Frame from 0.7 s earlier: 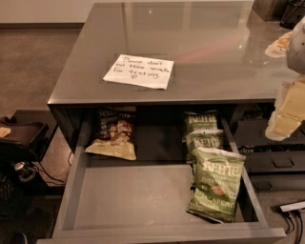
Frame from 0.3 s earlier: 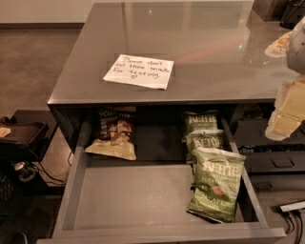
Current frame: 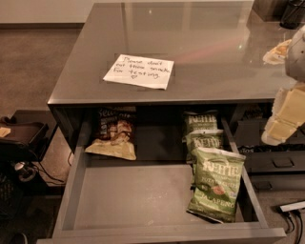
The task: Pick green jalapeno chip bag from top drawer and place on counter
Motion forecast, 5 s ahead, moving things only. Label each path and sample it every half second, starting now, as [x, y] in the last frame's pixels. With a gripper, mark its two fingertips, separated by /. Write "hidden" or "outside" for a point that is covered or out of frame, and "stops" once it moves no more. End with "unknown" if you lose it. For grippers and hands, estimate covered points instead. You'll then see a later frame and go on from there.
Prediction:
green jalapeno chip bag: [216, 185] [216, 185] [216, 185] [216, 185] [216, 185] [216, 185] [216, 185] [216, 185] [215, 183] [212, 178] [208, 168]
robot gripper: [264, 59]/[268, 142] [246, 88]/[245, 164] [233, 108]/[228, 179] [221, 124]/[215, 190] [209, 140]/[202, 202] [211, 137]/[210, 202] [211, 139]/[215, 202] [217, 142]/[221, 202] [218, 151]/[218, 194] [217, 156]/[213, 182] [213, 149]/[209, 171]

